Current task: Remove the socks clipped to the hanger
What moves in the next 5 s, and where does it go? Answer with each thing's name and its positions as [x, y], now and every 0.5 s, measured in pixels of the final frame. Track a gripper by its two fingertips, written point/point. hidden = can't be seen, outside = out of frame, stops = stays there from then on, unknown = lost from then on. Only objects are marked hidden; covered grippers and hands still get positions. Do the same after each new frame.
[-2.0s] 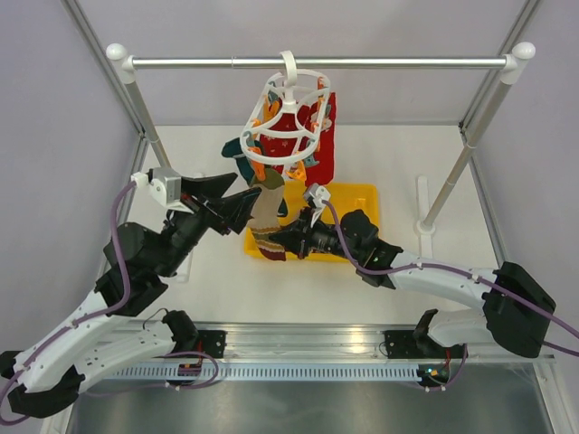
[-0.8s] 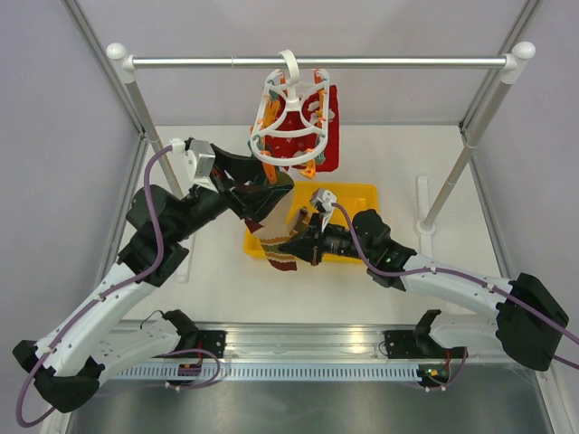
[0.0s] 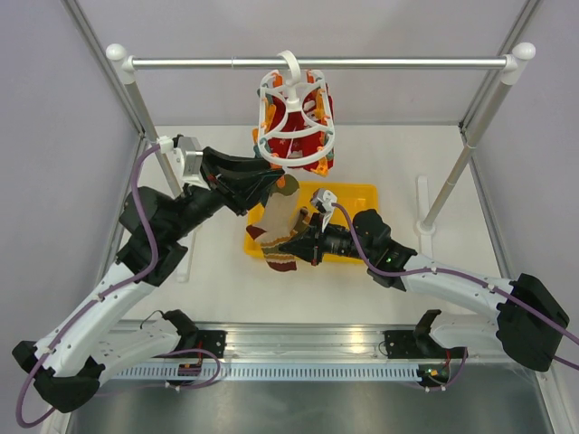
beige striped sock: [277, 222] [286, 255] [328, 209] [337, 213] [341, 215] stops
dark green sock: [271, 174] [279, 180] [273, 181] [274, 180] [273, 179] [269, 183] [276, 184] [283, 187] [285, 188] stops
red Christmas sock: [318, 128] [317, 124] [318, 124] [318, 125] [319, 121] [319, 117] [318, 117] [320, 141] [321, 135] [320, 130] [321, 130]
red snowflake sock: [282, 129] [282, 127] [282, 127] [283, 127] [284, 125] [285, 121] [284, 123] [275, 151] [270, 145] [271, 143] [274, 143]
robot's left gripper: [277, 159]/[282, 167] [280, 158]/[284, 164] [279, 156]/[283, 161] [279, 156]/[283, 161] [281, 157]/[285, 161] [286, 156]/[290, 161] [292, 156]/[296, 160] [280, 159]/[293, 172] [258, 172]/[273, 182] [241, 160]/[261, 169] [256, 136]/[279, 148]
robot's right gripper: [280, 246]/[280, 246] [285, 244]/[285, 244] [325, 202]/[325, 202] [319, 201]/[339, 194] [280, 190]/[296, 173] [268, 192]/[274, 183] [281, 204]/[281, 204] [291, 203]/[291, 203] [294, 205]/[294, 205] [298, 206]/[298, 206] [300, 206]/[300, 206]

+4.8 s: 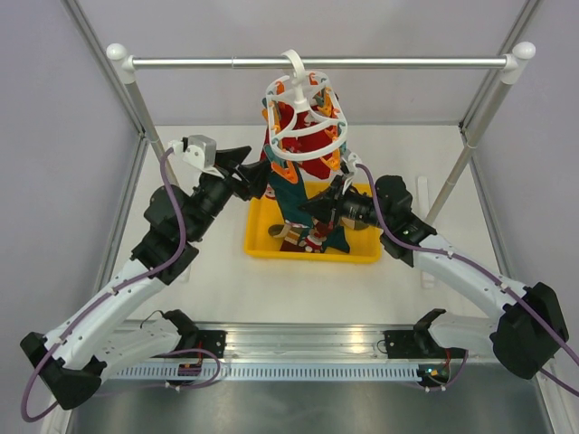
white clip hanger: [305, 112] [305, 112] [305, 112] [306, 112] [304, 112] [301, 112] [296, 114] [295, 114] [293, 115] stops
dark green sock: [289, 190] [289, 189] [289, 190] [289, 190] [297, 196] [313, 209] [316, 221] [321, 224] [325, 227] stops
red Christmas sock: [320, 133] [321, 132] [320, 131] [321, 129] [321, 131] [322, 134] [333, 140] [334, 142] [332, 142] [342, 147] [340, 158]
red snowflake sock: [311, 134] [312, 132] [312, 131] [312, 130] [311, 132] [309, 134] [313, 140] [313, 140] [311, 140] [316, 143] [317, 147]
robot's left gripper: [251, 146]/[274, 156] [262, 128]/[284, 142] [267, 124]/[285, 140] [275, 126]/[287, 141] [280, 131]/[283, 134] [276, 129]/[279, 132] [272, 128]/[275, 131] [269, 128]/[272, 131] [269, 129]/[272, 132] [265, 128]/[271, 133] [263, 147]/[276, 156]
robot's right gripper: [299, 206]/[299, 206] [300, 207]/[300, 207] [300, 208]/[300, 208] [300, 208]/[300, 208] [302, 209]/[302, 209] [321, 197]/[321, 197] [323, 193]/[340, 188] [329, 186]/[349, 181] [321, 177]/[331, 173] [336, 172]/[336, 172] [340, 180]/[340, 180]

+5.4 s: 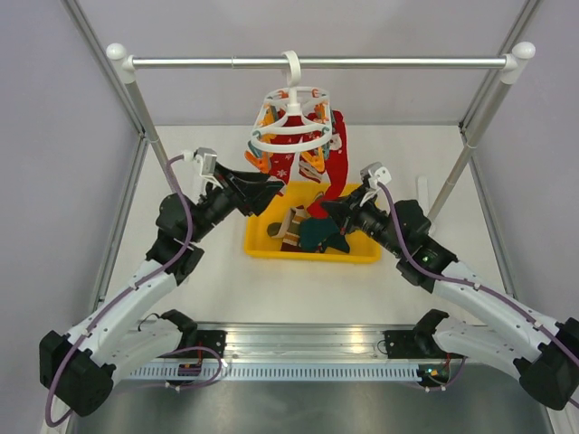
white clip hanger: [291, 118] [278, 118] [275, 116] [272, 113] [272, 115] [272, 116] [271, 115] stops
red Christmas sock: [333, 167] [331, 174] [336, 176] [334, 177] [329, 176] [327, 177] [327, 179] [327, 180] [325, 191] [313, 202] [299, 207]
red snowflake sock: [315, 150] [320, 160] [336, 163] [333, 164] stops
red Christmas sock: [294, 144] [295, 144] [314, 146] [317, 149] [310, 147] [308, 148] [309, 148] [310, 148] stops
red snowflake sock: [281, 156] [277, 156] [303, 150] [300, 154] [294, 153] [292, 153] [293, 153] [295, 154] stops
robot's left gripper: [270, 174]/[282, 181] [291, 211]/[304, 221] [296, 211]/[307, 219] [304, 215]/[304, 216] [304, 216]/[304, 216] [301, 216]/[301, 216] [301, 216]/[301, 216] [303, 216]/[303, 216] [303, 216]/[303, 216] [302, 213]/[302, 213] [297, 186]/[297, 186]
robot's right gripper: [321, 201]/[321, 201] [310, 209]/[310, 209] [307, 211]/[307, 211] [306, 212]/[306, 212] [304, 216]/[321, 203] [337, 183]/[362, 171] [317, 149]/[335, 140] [316, 141]/[335, 132] [319, 136]/[329, 132] stops

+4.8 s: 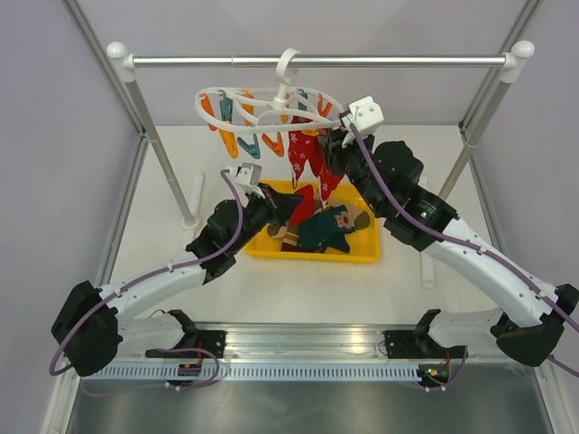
red Christmas sock: [301, 206] [296, 209] [289, 212] stops
red snowflake sock: [331, 165] [331, 165] [332, 165] [330, 166] [328, 168] [323, 169] [324, 170] [323, 174] [322, 177] [320, 181] [311, 193]
robot's left gripper: [301, 195]/[301, 195] [289, 190]/[305, 191] [293, 187]/[313, 192] [319, 196]/[343, 204] [322, 189]/[324, 189] [315, 189]/[315, 189] [316, 194]/[316, 194] [318, 203]/[318, 203] [318, 207]/[318, 207] stops
robot's right gripper: [321, 135]/[330, 131] [321, 136]/[329, 132] [319, 136]/[327, 132] [318, 138]/[327, 134] [316, 139]/[325, 135] [318, 143]/[342, 133] [352, 144]/[374, 139] [335, 153]/[352, 149] [325, 149]/[344, 143] [320, 139]/[340, 134] [326, 134]/[335, 132]

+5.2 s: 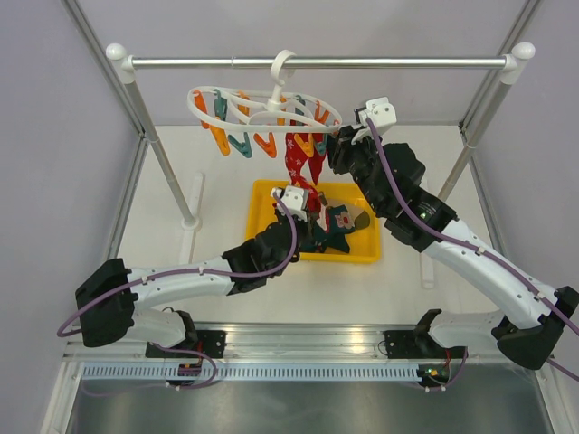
red snowflake sock: [308, 198] [297, 209] [286, 212] [280, 216] stops
red Christmas sock: [315, 154] [315, 154] [316, 154] [317, 154] [317, 154] [322, 155] [321, 154] [321, 155] [324, 164] [328, 178] [329, 181]
red snowflake sock: [296, 155] [296, 155] [297, 155] [298, 155] [298, 156] [303, 156] [303, 154] [308, 154] [311, 156] stops
robot's left gripper: [317, 211]/[317, 211] [296, 200]/[296, 200] [283, 208]/[291, 207] [281, 205]/[298, 205] [303, 207]/[321, 211] [310, 188]/[332, 188] [314, 173]/[334, 170] [323, 173]/[323, 173] [325, 184]/[325, 184] [335, 197]/[335, 197] [335, 204]/[335, 204]
robot's right gripper: [326, 133]/[335, 131] [327, 133]/[335, 131] [328, 133]/[336, 131] [327, 133]/[336, 131] [327, 133]/[336, 131] [330, 134]/[339, 133] [330, 135]/[338, 133] [330, 137]/[338, 135] [332, 143]/[359, 137] [354, 153]/[382, 149] [367, 158]/[390, 157]

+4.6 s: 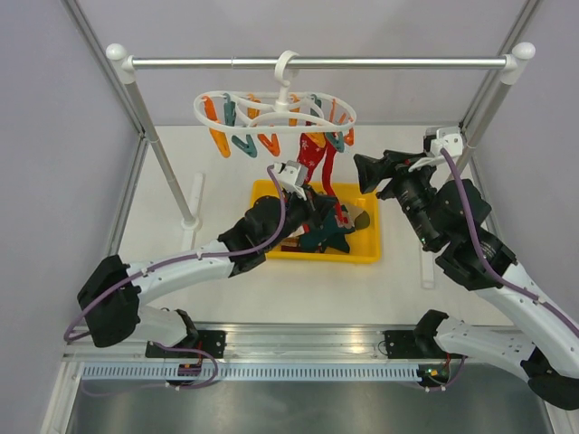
red Christmas sock: [330, 178] [329, 182] [327, 185] [330, 186] [331, 182] [331, 180] [331, 178] [333, 180] [335, 188] [339, 209] [343, 230]
robot's left gripper: [337, 198]/[337, 198] [334, 207]/[334, 207] [333, 214]/[333, 214] [335, 217]/[335, 217] [335, 211]/[335, 211] [337, 209]/[337, 209] [339, 212]/[339, 212] stops
robot's right gripper: [357, 154]/[385, 150] [365, 156]/[388, 155] [345, 146]/[368, 143] [332, 139]/[353, 136] [332, 138]/[352, 136] [324, 138]/[345, 136] [328, 131]/[348, 130] [323, 137]/[341, 135] [326, 135]/[342, 134] [328, 133]/[338, 132] [330, 131]/[338, 131]

